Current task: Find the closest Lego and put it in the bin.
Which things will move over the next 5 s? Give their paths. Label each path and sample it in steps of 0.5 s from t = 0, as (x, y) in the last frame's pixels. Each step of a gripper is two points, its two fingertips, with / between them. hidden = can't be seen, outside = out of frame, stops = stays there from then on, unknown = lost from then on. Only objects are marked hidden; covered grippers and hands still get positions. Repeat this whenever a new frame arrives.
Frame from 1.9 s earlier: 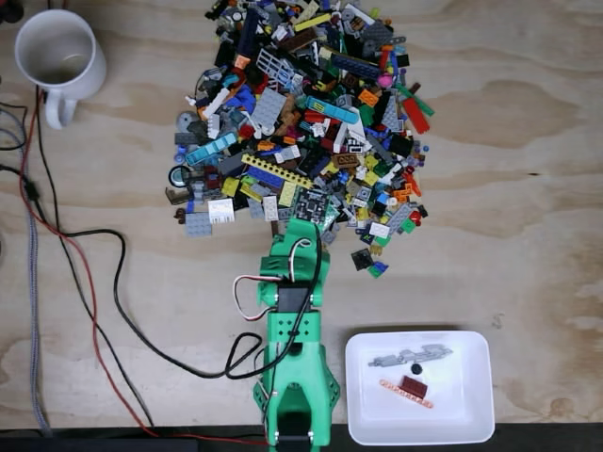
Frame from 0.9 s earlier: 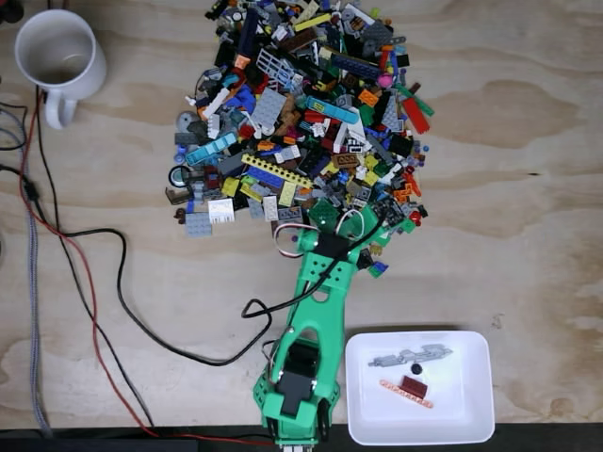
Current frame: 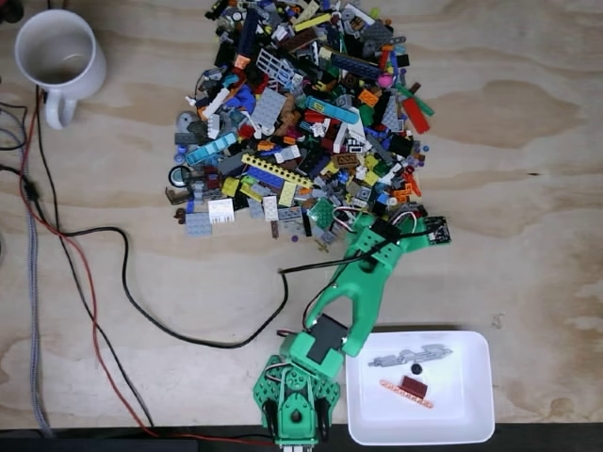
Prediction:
gripper: (361, 277)/(360, 265) (356, 274)/(356, 274) (368, 265)/(366, 248) (376, 298)/(367, 278) (364, 290)/(353, 276) (361, 286)/(351, 274) (364, 281)/(358, 265) (365, 286)/(359, 269) (368, 278)/(365, 268) (365, 284)/(358, 267) (380, 296)/(377, 276)

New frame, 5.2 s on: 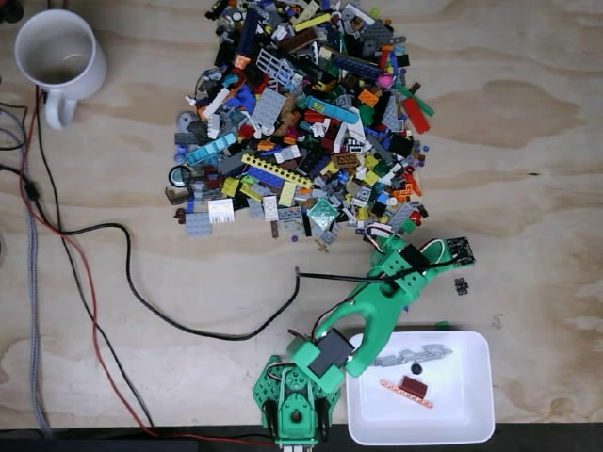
gripper: (377, 299)/(374, 278) (379, 297)/(376, 280) (365, 277)/(361, 261) (378, 294)/(374, 276) (369, 282)/(364, 267) (359, 292)/(350, 276) (360, 282)/(346, 269) (356, 289)/(339, 279) (359, 288)/(341, 281) (363, 289)/(344, 283) (364, 288)/(348, 285)

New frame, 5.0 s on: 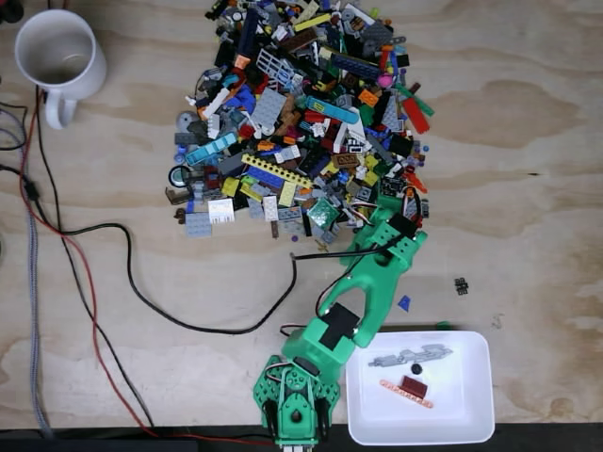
gripper: (364, 288)/(348, 285) (360, 287)/(345, 285) (352, 291)/(335, 287) (346, 284)/(329, 279) (345, 285)/(327, 281) (346, 286)/(333, 284) (346, 286)/(334, 283) (348, 277)/(336, 274) (368, 270)/(356, 265) (410, 315)/(400, 305) (415, 393)/(410, 379)

